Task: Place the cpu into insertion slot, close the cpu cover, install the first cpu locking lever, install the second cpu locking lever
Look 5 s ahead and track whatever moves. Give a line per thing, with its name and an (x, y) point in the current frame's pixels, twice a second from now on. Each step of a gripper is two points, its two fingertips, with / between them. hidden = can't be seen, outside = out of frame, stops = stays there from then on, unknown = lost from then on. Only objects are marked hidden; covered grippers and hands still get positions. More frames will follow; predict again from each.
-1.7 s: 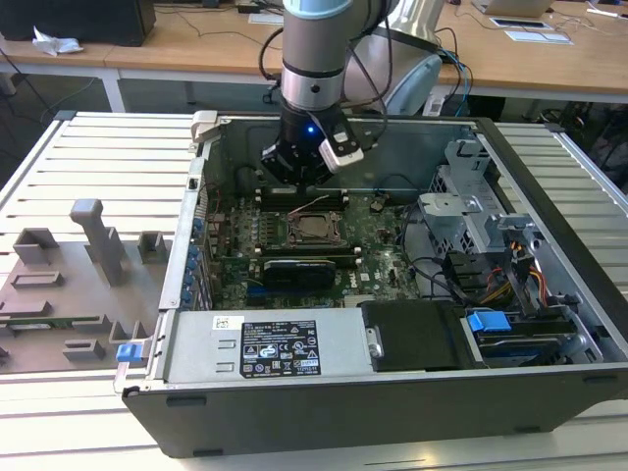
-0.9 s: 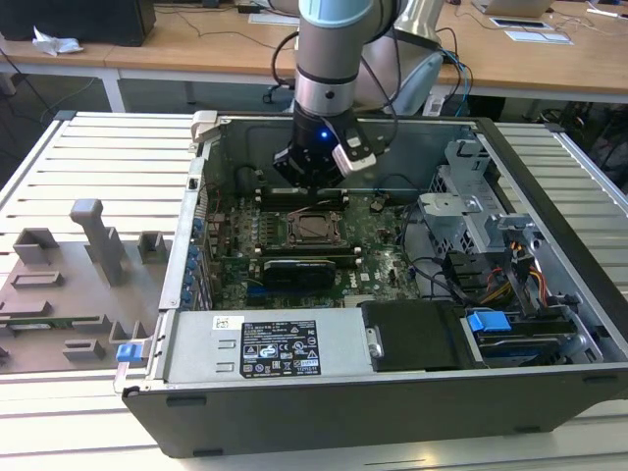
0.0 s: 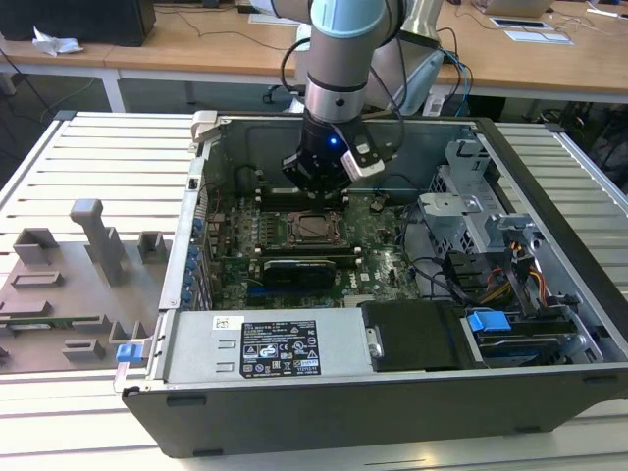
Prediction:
gripper: (318, 208)/(318, 208) (320, 212)/(320, 212) (322, 214)/(322, 214) (324, 211)/(323, 211) (324, 205)/(324, 205) (325, 213)/(325, 213) (326, 221)/(326, 221) (327, 217)/(326, 217) (328, 204)/(328, 204) stops

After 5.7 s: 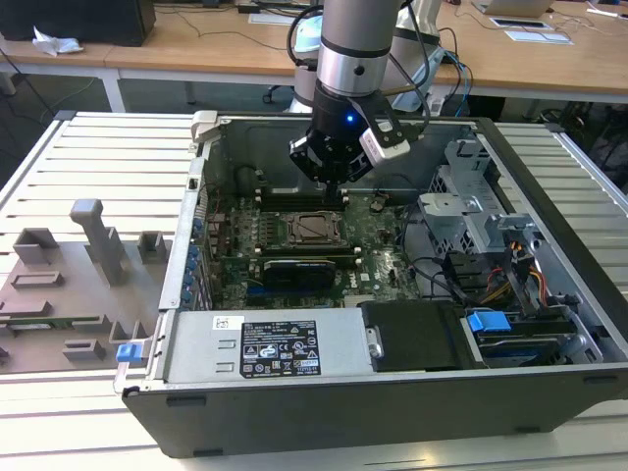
metal cpu locking lever: (316, 233) (316, 233) (316, 233) (316, 233) (316, 233) (316, 233) (315, 237) (314, 241) stops
gripper: (329, 200)/(328, 200) (329, 201)/(328, 201) (330, 209)/(329, 209) (330, 225)/(330, 225) (330, 228)/(329, 228) (325, 231)/(325, 231) (315, 236)/(314, 236) (307, 240)/(306, 240) (297, 242)/(297, 242) (292, 244)/(292, 244) (286, 244)/(285, 244)

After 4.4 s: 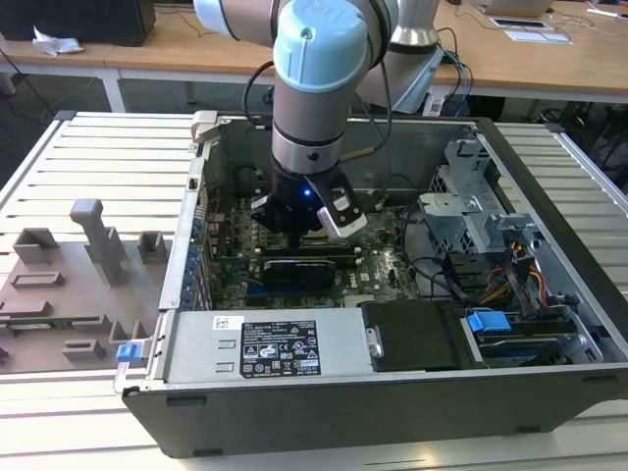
gripper: (293, 243)/(293, 243) (286, 244)/(286, 244) (285, 244)/(284, 244) (285, 243)/(284, 243) (284, 244)/(284, 244) (284, 244)/(283, 244) (284, 239)/(283, 239) (289, 232)/(288, 232) (297, 231)/(297, 231) (311, 231)/(311, 231) (320, 228)/(320, 228)

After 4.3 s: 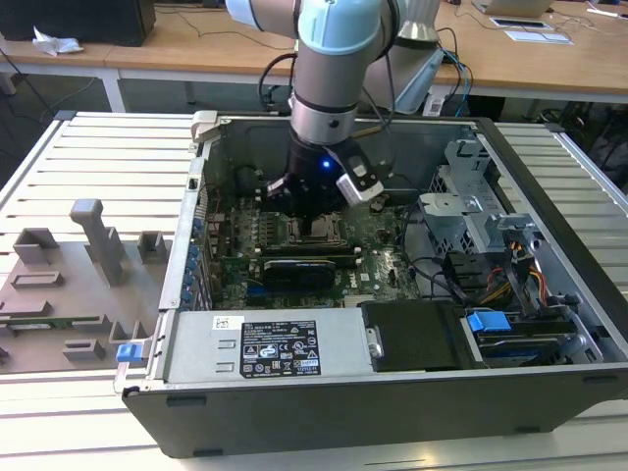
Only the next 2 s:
gripper: (305, 231)/(305, 231) (319, 229)/(319, 229) (321, 219)/(321, 219) (323, 207)/(322, 207) (323, 204)/(322, 204)

